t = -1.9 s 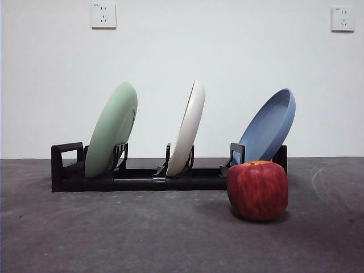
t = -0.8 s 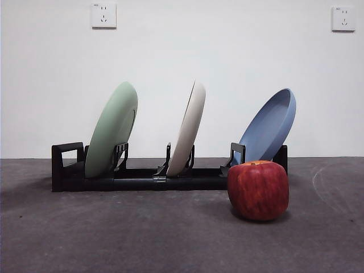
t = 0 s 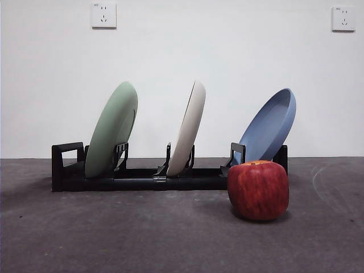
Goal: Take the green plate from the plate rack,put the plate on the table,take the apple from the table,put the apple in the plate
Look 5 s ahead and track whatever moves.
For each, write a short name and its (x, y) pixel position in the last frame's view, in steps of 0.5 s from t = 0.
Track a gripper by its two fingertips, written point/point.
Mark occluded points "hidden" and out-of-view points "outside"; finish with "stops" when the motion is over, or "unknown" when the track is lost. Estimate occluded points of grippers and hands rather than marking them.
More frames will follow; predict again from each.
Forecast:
green plate: (111, 130) (111, 130) (111, 130) (111, 130) (111, 127) (121, 76) hidden (52, 9) (69, 116) (95, 194) (102, 212)
left gripper: outside (98, 36)/(128, 7) (114, 79)/(145, 60) (111, 105)/(143, 89) (120, 97)/(135, 90) (132, 41)/(138, 40) outside outside (115, 121)/(121, 126) (145, 195)/(151, 201) (157, 225)/(163, 231)

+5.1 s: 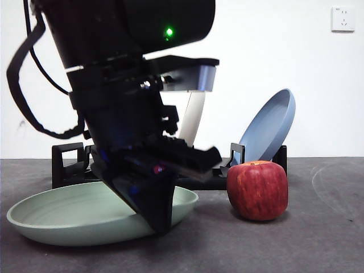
green plate: (102, 213) (108, 213) (114, 214) stops
red apple: (258, 191) (258, 191) (258, 191) (258, 191) (258, 191) (258, 191) (260, 186) (235, 143) (163, 49) (121, 57) (123, 154)
left gripper: (158, 227)/(164, 234) (138, 193)/(165, 204) (117, 94)/(155, 92) outside outside outside outside outside outside outside outside
right gripper: outside outside outside (298, 13)/(343, 51) (240, 100)/(300, 123) (220, 166)/(278, 173) (225, 196)/(281, 194) (210, 150)/(256, 154) (136, 40)/(178, 72) (90, 54)/(143, 80) (93, 164)/(151, 162)

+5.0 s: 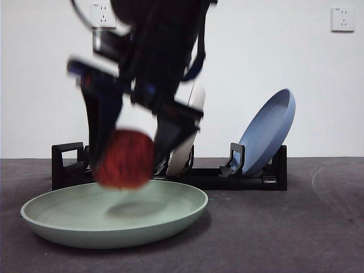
red apple: (123, 159) (127, 187) (126, 188) (126, 192) (127, 192) (125, 192) (122, 192) stops
right gripper: (93, 169)/(152, 165) (98, 200)/(156, 196) (98, 201)/(156, 198) (93, 213)/(161, 209) (97, 170)/(167, 173) outside outside outside outside outside outside

